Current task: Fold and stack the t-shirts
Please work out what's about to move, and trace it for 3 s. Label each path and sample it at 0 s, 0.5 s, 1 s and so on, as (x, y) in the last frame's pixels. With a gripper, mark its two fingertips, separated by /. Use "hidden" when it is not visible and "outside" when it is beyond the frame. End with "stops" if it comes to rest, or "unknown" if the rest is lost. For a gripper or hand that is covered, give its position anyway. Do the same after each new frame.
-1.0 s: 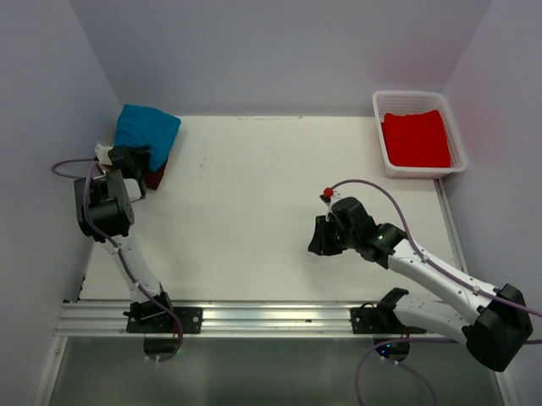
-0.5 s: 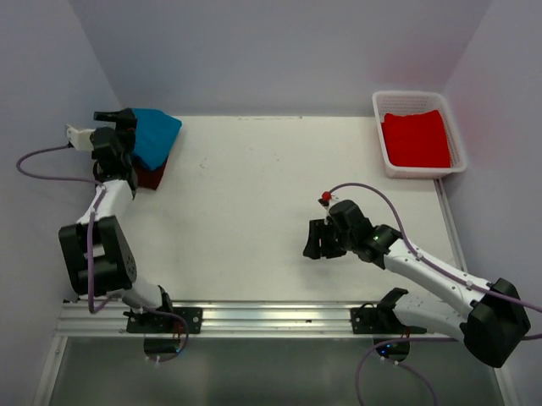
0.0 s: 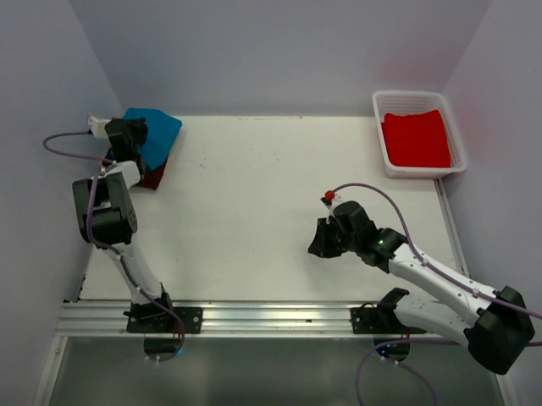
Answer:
robot's left gripper: (142, 119)/(142, 119) (157, 140)/(158, 139) (198, 97)/(212, 101) (246, 162)/(258, 173) (246, 210)/(260, 219) (234, 222)/(252, 230) (234, 224)/(252, 231)
robot's right gripper: (308, 250)/(310, 249) (312, 248)/(315, 247) (308, 223)/(336, 219) (321, 200)/(353, 199) (342, 149)/(373, 153) (375, 142)/(401, 152) (343, 130)/(368, 139)

